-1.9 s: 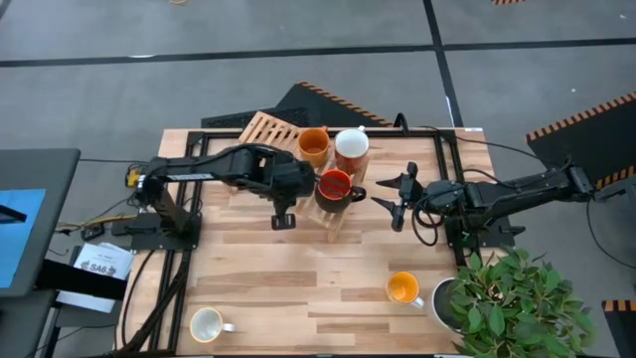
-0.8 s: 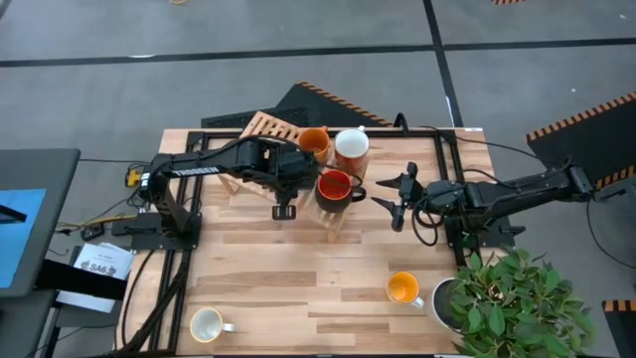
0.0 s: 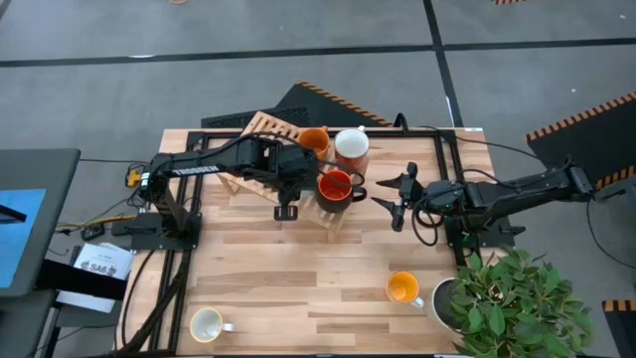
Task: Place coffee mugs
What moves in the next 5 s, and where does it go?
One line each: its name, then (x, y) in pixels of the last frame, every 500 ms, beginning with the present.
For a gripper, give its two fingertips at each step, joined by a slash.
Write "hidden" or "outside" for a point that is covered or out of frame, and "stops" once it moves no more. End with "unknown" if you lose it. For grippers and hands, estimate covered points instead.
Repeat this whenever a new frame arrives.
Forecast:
robot's left gripper: (301, 187)/(301, 191) (297, 178)/(296, 186) (290, 170)/(291, 180) (279, 174)/(280, 185) (275, 211)/(276, 221) (267, 208)/(268, 218) (267, 209)/(268, 218) (264, 265)/(261, 274) (235, 295)/(234, 306) (216, 300)/(217, 310) (218, 311)/(218, 321)

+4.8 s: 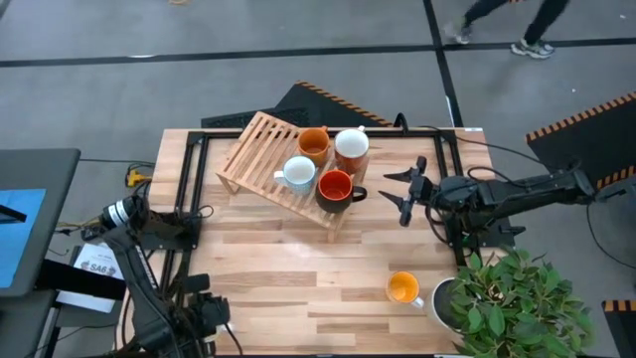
pale pink mug with yellow rim: hidden hidden (214, 325) hidden (249, 211) (259, 124) (263, 120) (265, 132) stops
robot's left gripper: (217, 306)/(218, 316) (212, 307)/(213, 317) (214, 307)/(214, 316) (214, 300)/(214, 300) (235, 200)/(235, 201) (234, 105)/(234, 105) (255, 113)/(255, 113) (254, 128)/(254, 128) (258, 128)/(258, 128) (259, 127)/(262, 130) (262, 122)/(266, 126)

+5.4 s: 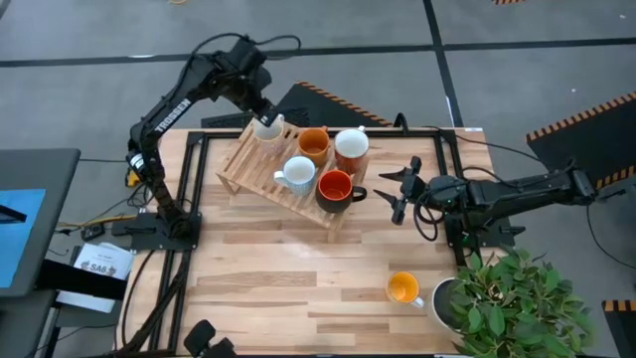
yellow mug with white handle: (402, 288) (402, 288) (402, 288) (402, 288) (402, 288) (402, 288) (402, 288) (404, 288) (386, 288) (340, 289) (311, 275)
robot's left gripper: (262, 105)/(268, 110) (280, 99)/(285, 106) (277, 170)/(278, 180) (265, 196)/(265, 207) stops
robot's right gripper: (374, 190)/(379, 175) (373, 190)/(379, 176) (373, 193)/(378, 179) (373, 192)/(378, 178) (378, 229)/(379, 216) (400, 272)/(400, 262) (403, 277)/(406, 265) (404, 282)/(407, 270) (399, 278)/(399, 277) (338, 275)/(338, 273) (314, 261)/(314, 259)

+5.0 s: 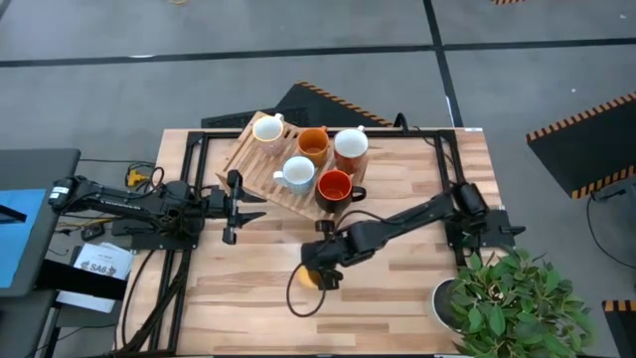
robot's left gripper: (266, 200)/(266, 211) (266, 200)/(266, 211) (266, 200)/(266, 211) (266, 200)/(266, 211) (266, 200)/(266, 211) (267, 201)/(266, 212) (266, 201)/(266, 211) (284, 228)/(283, 238) (298, 260)/(300, 268) (297, 258)/(300, 266) (295, 267)/(298, 276)
robot's right gripper: (314, 261)/(314, 259) (314, 267)/(314, 265) (316, 275)/(316, 273) (311, 271)/(310, 265) (307, 270)/(305, 256) (320, 268)/(317, 252) (355, 252)/(357, 236) (362, 228)/(367, 213) stops

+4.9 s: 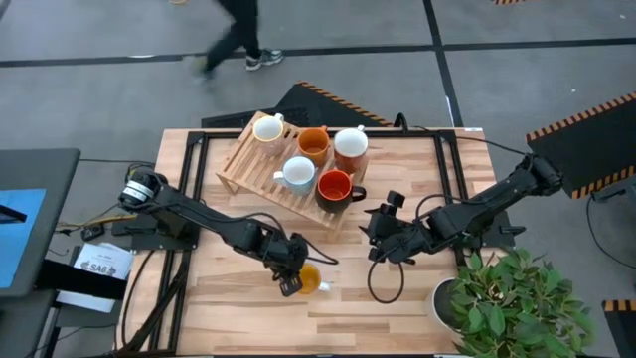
yellow mug with white handle: (307, 279) (299, 280) (276, 261) (246, 191) (240, 165) (252, 163) stops
robot's left gripper: (296, 267)/(299, 275) (294, 271)/(296, 276) (279, 254)/(280, 254) (225, 167)/(225, 168) (232, 157)/(232, 157) (246, 156)/(246, 156) (243, 155)/(246, 158) (243, 137)/(249, 143) (246, 140)/(248, 144) (256, 209)/(256, 209) (245, 217)/(245, 217)

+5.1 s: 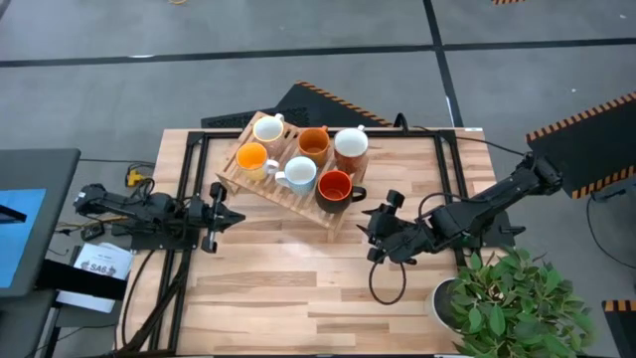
robot's right gripper: (357, 226)/(362, 213) (393, 215)/(393, 215) (382, 206)/(382, 206) (387, 207)/(387, 207) (390, 213)/(390, 212) stops

